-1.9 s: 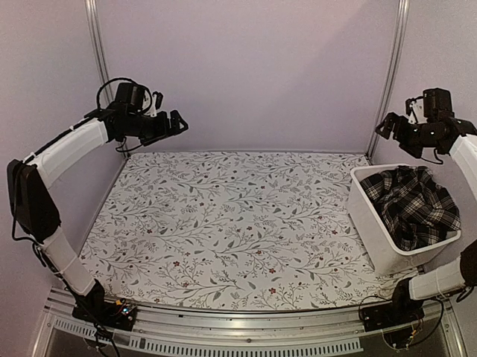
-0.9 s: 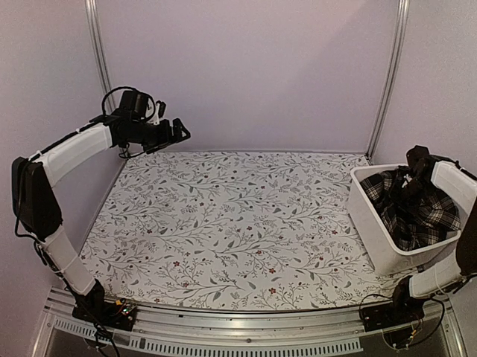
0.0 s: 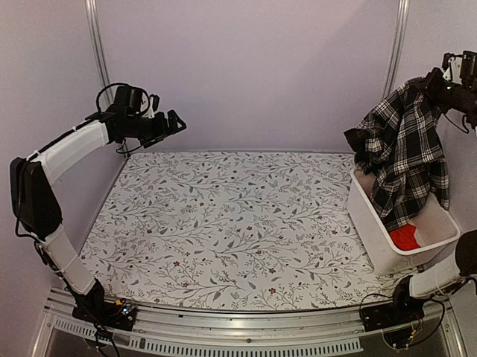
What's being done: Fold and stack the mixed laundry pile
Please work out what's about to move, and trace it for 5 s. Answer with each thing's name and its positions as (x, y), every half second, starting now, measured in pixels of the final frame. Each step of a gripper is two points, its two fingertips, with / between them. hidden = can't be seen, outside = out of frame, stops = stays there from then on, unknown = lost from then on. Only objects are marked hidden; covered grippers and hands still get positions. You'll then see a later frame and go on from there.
black and white plaid skirt: (402, 151) (337, 91) (215, 156) (222, 206) (226, 227) (230, 222) (240, 209) (237, 213) (238, 216) stops
robot's left gripper: (163, 137)/(185, 126) (151, 137)/(172, 123) (132, 145)/(151, 127) (152, 156)/(172, 144) (212, 181)/(235, 181) (206, 186)/(229, 187) (177, 172)/(199, 165) (168, 180)/(188, 171) (175, 154)/(191, 145) (220, 148)/(235, 150) (239, 168)/(256, 175)
robot's right gripper: (415, 82)/(415, 83) (327, 29)/(328, 30) (248, 89)/(251, 93) (282, 156)/(299, 160) (286, 206)/(305, 208) (290, 218)/(304, 222) (283, 153)/(284, 153) (252, 227)/(252, 227) (275, 265)/(275, 265) (278, 271)/(278, 271) (278, 271)/(279, 270)

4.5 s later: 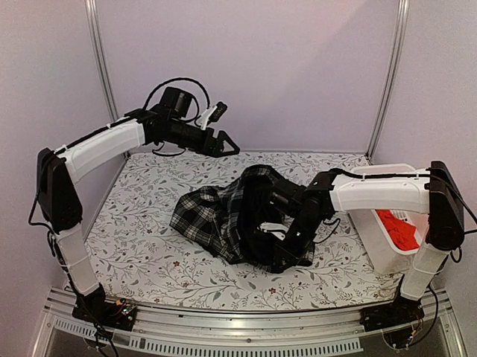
black and white plaid skirt: (240, 218) (240, 218) (235, 212) (243, 141) (227, 140) (223, 145) (230, 138) (232, 136) (229, 133) (239, 129) (249, 125)
robot's left gripper: (223, 149)/(238, 151) (240, 168)/(256, 174) (222, 158)/(222, 158) (170, 58)/(170, 58) (155, 60)/(155, 60) (232, 103)/(232, 103) (219, 58)/(219, 58) (211, 82)/(211, 82) (171, 66)/(171, 66) (160, 81)/(160, 81) (189, 80)/(189, 80)
robot's right gripper: (278, 271)/(278, 271) (278, 271)/(279, 270) (286, 258)/(286, 257) (312, 86)/(312, 86) (307, 97)/(307, 97) (267, 107)/(267, 106) (273, 66)/(274, 66) (268, 83)/(268, 83) (301, 63)/(302, 63) (280, 94)/(281, 94) (301, 77)/(302, 77)

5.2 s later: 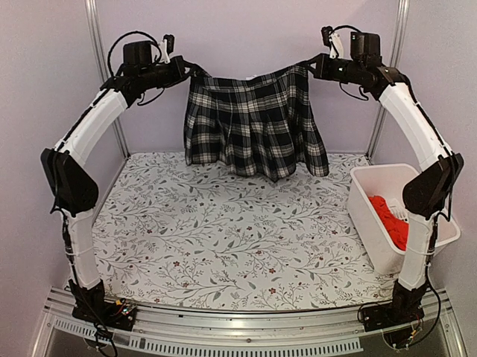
black and white plaid skirt: (253, 123) (232, 136) (213, 195) (211, 199) (211, 199) (211, 199) (210, 198) (210, 199) (211, 204) (210, 211) (208, 216)
robot's left gripper: (194, 67)/(194, 67) (160, 163)/(172, 157) (147, 197)/(164, 187) (150, 233)/(168, 225) (154, 236)/(175, 233) (157, 231)/(176, 237) (167, 225)/(168, 225) (162, 220)/(162, 220) (163, 214)/(163, 214) (149, 235)/(154, 236) (157, 214)/(171, 211)
robot's right gripper: (304, 64)/(304, 64) (272, 176)/(284, 170) (265, 189)/(277, 187) (239, 211)/(253, 206) (230, 224)/(244, 213) (241, 221)/(245, 217) (244, 217)/(244, 217) (249, 230)/(249, 229) (245, 240)/(245, 240) (241, 260)/(243, 257) (257, 228)/(269, 223)

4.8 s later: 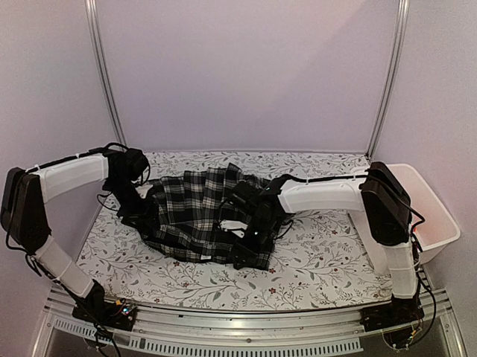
black and white plaid skirt: (209, 216) (208, 216) (211, 216) (217, 212) (219, 210) (220, 210) (219, 201) (221, 198) (221, 202) stops
robot's left gripper: (144, 229)/(160, 228) (164, 225)/(176, 222) (162, 253)/(171, 253) (177, 254)/(187, 254) (169, 231)/(181, 228) (129, 221)/(143, 208) (128, 211)/(143, 201) (165, 232)/(171, 229) (175, 245)/(183, 242) (137, 235)/(150, 214) (140, 268)/(149, 244)
robot's right gripper: (237, 266)/(245, 254) (268, 220)/(281, 220) (272, 230)/(284, 235) (287, 212)/(287, 212) (283, 209)/(294, 216) (282, 215)/(289, 218) (281, 183)/(285, 183) (281, 177)/(295, 177) (229, 225)/(240, 218) (221, 268)/(233, 254) (230, 259)/(231, 257)

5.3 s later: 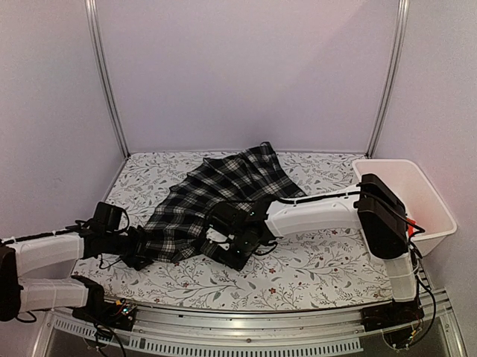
black and white plaid skirt: (223, 205) (223, 214) (221, 212) (228, 205) (241, 209) (232, 216) (220, 221) (223, 223) (228, 225) (227, 225) (230, 214)
robot's left gripper: (152, 262)/(160, 241) (135, 211)/(135, 211) (135, 183)/(135, 183) (211, 133)/(211, 133) (248, 154)/(248, 154) (245, 181)/(245, 181) (206, 181)/(206, 181) (229, 171)/(230, 170) (200, 161)/(221, 148) (190, 224)/(214, 213) (197, 194)/(215, 186)
robot's right gripper: (230, 264)/(231, 262) (210, 271)/(211, 270) (212, 251)/(213, 250) (251, 213)/(252, 213) (284, 222)/(284, 222) (283, 229)/(284, 230) (256, 246)/(257, 246) (276, 236)/(278, 236) (279, 227)/(292, 230) (275, 228)/(284, 231) (255, 249)/(263, 252)

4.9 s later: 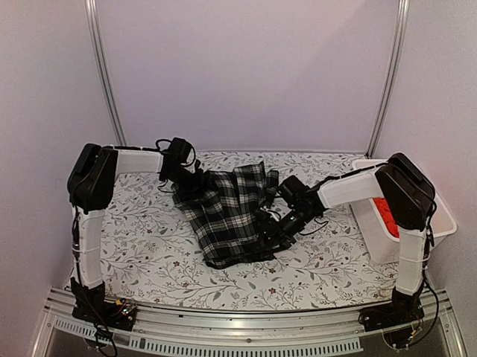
robot's left gripper: (199, 197)/(216, 189) (211, 170)/(229, 168) (241, 216)/(260, 216) (247, 219)/(252, 219) (250, 218)/(250, 218) (257, 227)/(257, 227) (256, 232)/(261, 230) (253, 237)/(259, 234) (255, 239)/(260, 236) (251, 234)/(259, 233) (219, 210)/(237, 232)
robot's right gripper: (255, 249)/(263, 252) (275, 204)/(280, 210) (262, 224)/(269, 230) (261, 233)/(262, 235) (258, 235)/(258, 235) (258, 236)/(258, 236) (257, 234)/(262, 240) (278, 214)/(290, 226) (261, 190)/(273, 207) (261, 206)/(261, 206) (261, 206)/(262, 207)

